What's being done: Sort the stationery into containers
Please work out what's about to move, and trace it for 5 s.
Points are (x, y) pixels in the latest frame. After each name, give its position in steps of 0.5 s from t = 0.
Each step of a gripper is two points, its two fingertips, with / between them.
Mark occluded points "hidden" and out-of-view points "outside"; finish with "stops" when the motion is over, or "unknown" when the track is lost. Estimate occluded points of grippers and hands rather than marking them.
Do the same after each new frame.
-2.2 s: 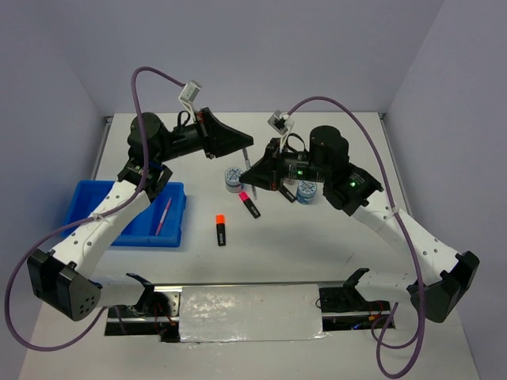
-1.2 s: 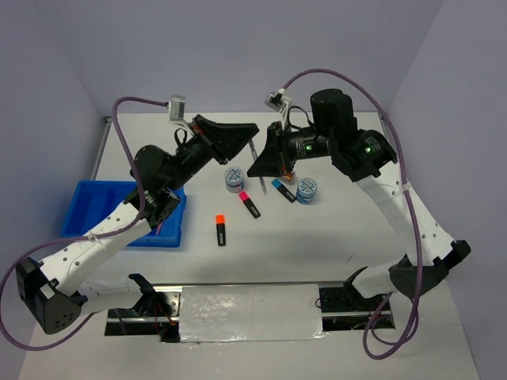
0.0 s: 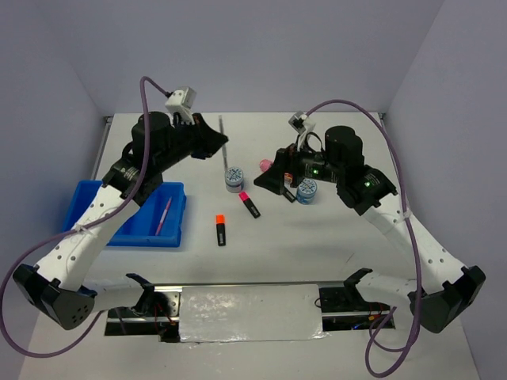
blue-grey pen: (223, 146) hidden hidden (171, 210) (172, 210) hidden hidden hidden (172, 210) stops
orange highlighter: (221, 230) (221, 230) (221, 230) (221, 230) (221, 230) (221, 230) (221, 230) (219, 230) (164, 202) (134, 197) (139, 213)
robot's left gripper: (225, 137)/(227, 137) (155, 187)/(158, 186) (155, 198)/(168, 197) (153, 190)/(181, 184) (202, 206)/(229, 201) (208, 230)/(233, 226) (212, 234)/(235, 230) (217, 231)/(225, 230) (163, 176)/(172, 175) (127, 195)/(135, 192) (121, 211)/(148, 204)
robot's right gripper: (254, 180)/(270, 167) (267, 196)/(285, 182) (265, 199)/(281, 184) (264, 194)/(285, 186) (268, 192)/(292, 187) (273, 194)/(297, 188) (272, 195)/(296, 188) (271, 196)/(295, 189) (270, 197)/(293, 189) stops

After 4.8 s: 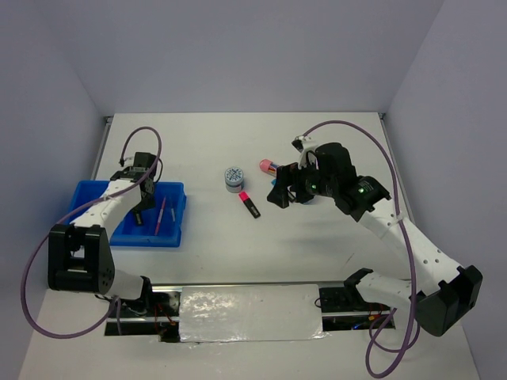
orange highlighter: (137, 211) (142, 218) stops
pink highlighter: (250, 205) (250, 205) (250, 205) (250, 205) (211, 195) (169, 195) (136, 205) (134, 221) stops
robot's left gripper: (124, 212)/(142, 208) (164, 182)/(192, 174) (236, 200)/(259, 190) (239, 209)/(253, 202) (218, 211)/(227, 211) (135, 187)/(144, 187) (129, 200)/(148, 201) (129, 193)/(157, 188) (143, 175)/(171, 167) (143, 178)/(171, 173) (147, 177)/(174, 173)
robot's right gripper: (268, 197)/(290, 188) (275, 191)/(299, 186) (300, 183)/(327, 184) (297, 191)/(323, 189) (294, 193)/(319, 190) (287, 190)/(309, 186) (285, 193)/(307, 188) (278, 194)/(300, 188) (272, 185)/(292, 177) (269, 198)/(286, 189) (268, 198)/(285, 189)

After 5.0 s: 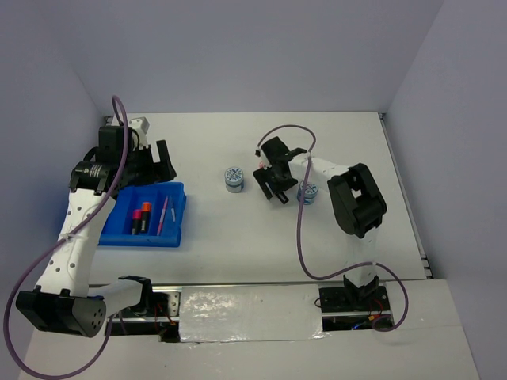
blue highlighter: (277, 191) (269, 200) (247, 199) (229, 183) (208, 178) (154, 197) (140, 212) (141, 215) hidden hidden hidden
robot's left gripper: (147, 177)/(174, 173) (148, 177)/(176, 173) (185, 174)/(205, 163) (219, 170)/(232, 160) (225, 167)/(228, 166) (138, 186)/(143, 186) (127, 198)/(142, 197) (157, 157)/(186, 155) (230, 162)/(254, 165) (228, 169)/(252, 173) (225, 168)/(249, 172)
robot's right gripper: (268, 198)/(285, 189) (272, 196)/(277, 193) (242, 200)/(248, 198) (226, 183)/(232, 182) (215, 184)/(235, 178) (251, 199)/(275, 190) (257, 203)/(280, 191) (264, 187)/(289, 178) (272, 191)/(296, 181) (271, 194)/(293, 183) (267, 196)/(289, 185)

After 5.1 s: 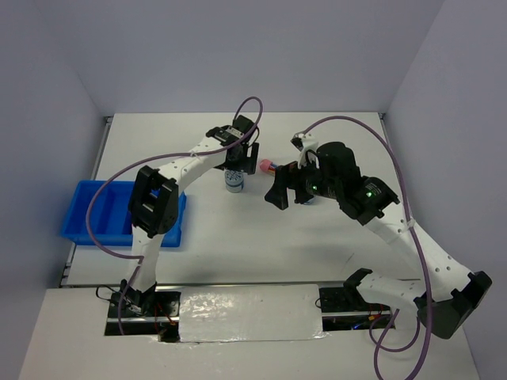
blue-white round jar: (234, 180) (232, 180) (206, 163) (123, 166) (119, 187) (118, 196) (118, 199) (116, 200) hidden (116, 200) (116, 200)
robot's left gripper: (224, 169)/(248, 172) (224, 176)/(240, 179) (193, 161)/(213, 160) (106, 182)/(125, 170) (106, 186)/(124, 174) (103, 190)/(120, 177) (107, 203)/(127, 189) (103, 185)/(125, 168) (201, 146)/(228, 144) (292, 169)/(314, 180) (304, 181)/(322, 195)
robot's right gripper: (266, 196)/(288, 185) (265, 197)/(287, 186) (264, 196)/(285, 185) (259, 196)/(280, 185) (259, 196)/(280, 185) (258, 194)/(278, 183) (255, 192)/(276, 182) (273, 179)/(299, 178) (314, 173)/(341, 184) (361, 172)/(384, 195) (344, 186)/(369, 203)

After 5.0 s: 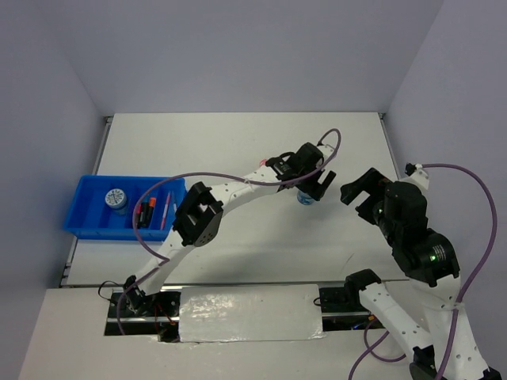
blue-white round jar: (307, 192) (306, 192) (201, 137) (114, 205) (112, 210) (113, 212) stops
pink-capped crayon tube: (277, 171) (277, 171) (277, 171) (277, 171) (277, 171) (277, 171) (277, 171) (277, 171) (277, 173) (275, 176) (261, 164)
robot's left gripper: (304, 181)/(322, 195) (301, 185)/(316, 196) (175, 132)/(198, 125) (100, 211)/(117, 195) (98, 214)/(114, 199) (100, 213)/(116, 199) (104, 219)/(120, 205) (95, 215)/(116, 196) (134, 182)/(159, 167) (139, 184)/(166, 173) (190, 153)/(206, 145)
robot's right gripper: (344, 186)/(369, 203) (340, 185)/(366, 199) (328, 177)/(353, 189) (310, 170)/(334, 180) (305, 170)/(329, 178) (302, 165)/(326, 173) (299, 163)/(323, 171) (288, 165)/(311, 169) (277, 171)/(298, 161) (275, 185)/(290, 175) (256, 177)/(267, 175)

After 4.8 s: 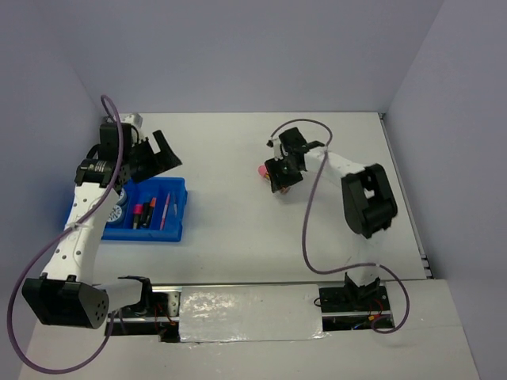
pink-capped crayon tube: (274, 179) (243, 150) (231, 149) (183, 146) (113, 162) hidden hidden hidden hidden hidden (96, 203)
robot's left gripper: (157, 171)/(181, 161) (225, 137)/(232, 136) (229, 139)/(236, 139) (232, 138)/(235, 139) (102, 158)/(114, 148) (64, 188)/(77, 181) (64, 189)/(77, 183) (63, 190)/(87, 179) (114, 148)/(146, 143) (103, 187)/(136, 178) (73, 228)/(108, 215)
robot's right gripper: (272, 190)/(284, 185) (233, 170)/(238, 168) (224, 165)/(229, 163) (222, 168)/(228, 164) (261, 174)/(281, 175) (262, 186)/(283, 184) (257, 189)/(277, 186) (258, 188)/(279, 184) (279, 166)/(305, 160) (350, 171)/(384, 170) (374, 212)/(407, 213)

